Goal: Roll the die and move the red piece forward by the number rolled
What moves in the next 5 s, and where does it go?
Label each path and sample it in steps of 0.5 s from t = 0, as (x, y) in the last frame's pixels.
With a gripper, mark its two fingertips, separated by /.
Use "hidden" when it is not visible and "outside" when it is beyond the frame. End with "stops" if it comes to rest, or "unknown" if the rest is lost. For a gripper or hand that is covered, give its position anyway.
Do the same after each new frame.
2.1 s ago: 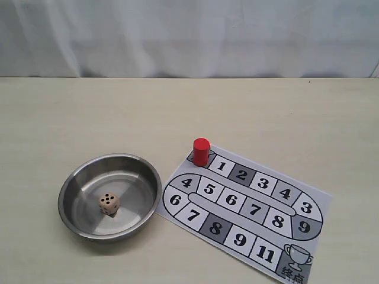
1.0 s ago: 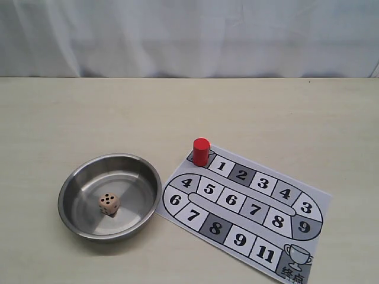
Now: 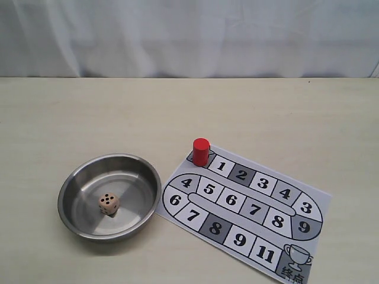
wooden die: (109, 204) (109, 204) (109, 204) (109, 204) (109, 204) (109, 204) hidden (118, 160) hidden hidden (150, 147)
black robot gripper: outside (63, 167)/(66, 160) (92, 187)/(96, 178) (109, 204)/(112, 189) (118, 209)/(112, 189) (126, 205)/(115, 183) (127, 213)/(114, 191) (131, 167)/(118, 147) (112, 131)/(99, 115) (129, 133)/(116, 115) (134, 131)/(131, 115)

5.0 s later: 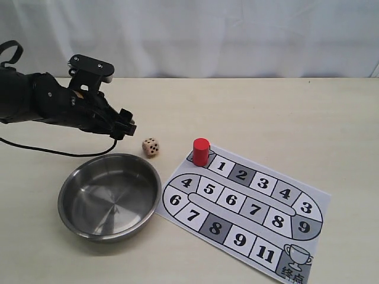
wooden die: (150, 147) (153, 150) (156, 153) stops
black robot gripper: (134, 131)/(131, 115) (135, 126)/(129, 110) (138, 123)/(128, 106) (152, 140)/(137, 118) (153, 149)/(139, 127) (155, 149)/(140, 127) (159, 143)/(145, 123) (196, 134)/(190, 116) (214, 143)/(208, 126) (222, 151)/(215, 135) (222, 157)/(212, 139)

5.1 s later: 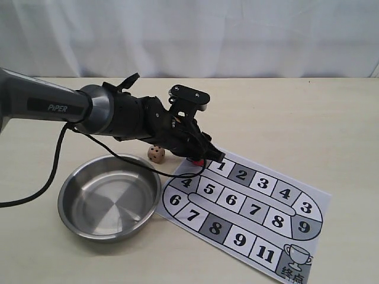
red cylindrical game piece: (201, 152) (203, 143) hidden hidden hidden hidden (261, 161) (269, 169) (297, 181) (290, 183) (289, 183)
black robot gripper: (222, 158)/(211, 140) (225, 148)/(213, 128) (246, 156)/(234, 134) (254, 165)/(242, 142) (261, 174)/(249, 150) (274, 182)/(261, 156) (286, 188)/(273, 161) (293, 198)/(282, 170) (323, 214)/(313, 183) (314, 215)/(305, 185) (318, 208)/(311, 181)

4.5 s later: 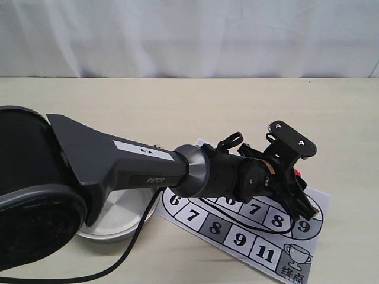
black robot gripper: (314, 215)/(305, 185) (318, 208)/(311, 181) (323, 201)/(317, 177) (284, 175)/(276, 154) (235, 144)/(223, 127) (101, 130)/(103, 127) (35, 133)/(39, 131) (15, 133)/(20, 131) outside outside outside

